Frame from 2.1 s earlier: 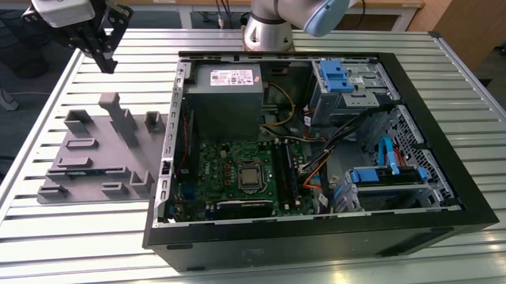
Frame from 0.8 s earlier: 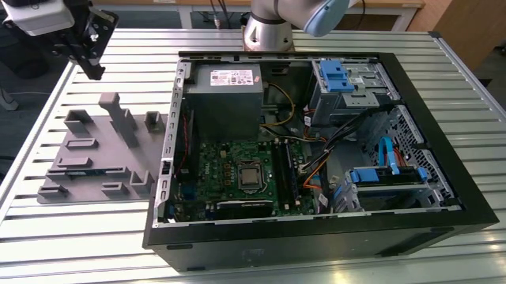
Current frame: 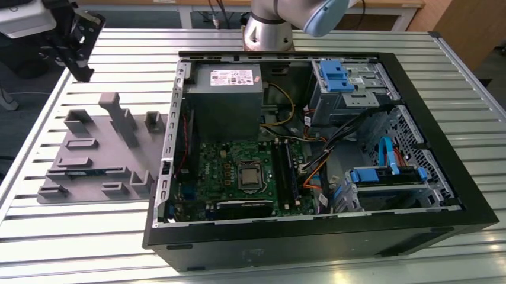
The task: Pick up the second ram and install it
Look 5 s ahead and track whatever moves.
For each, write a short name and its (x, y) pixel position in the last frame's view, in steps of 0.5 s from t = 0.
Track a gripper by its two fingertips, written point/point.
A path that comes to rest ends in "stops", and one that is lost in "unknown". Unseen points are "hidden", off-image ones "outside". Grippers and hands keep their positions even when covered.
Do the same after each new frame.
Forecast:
gripper: (89, 83)/(89, 83) (81, 84)/(81, 84) (74, 87)/(74, 87) (67, 89)/(67, 89) (64, 89)/(63, 89) stops

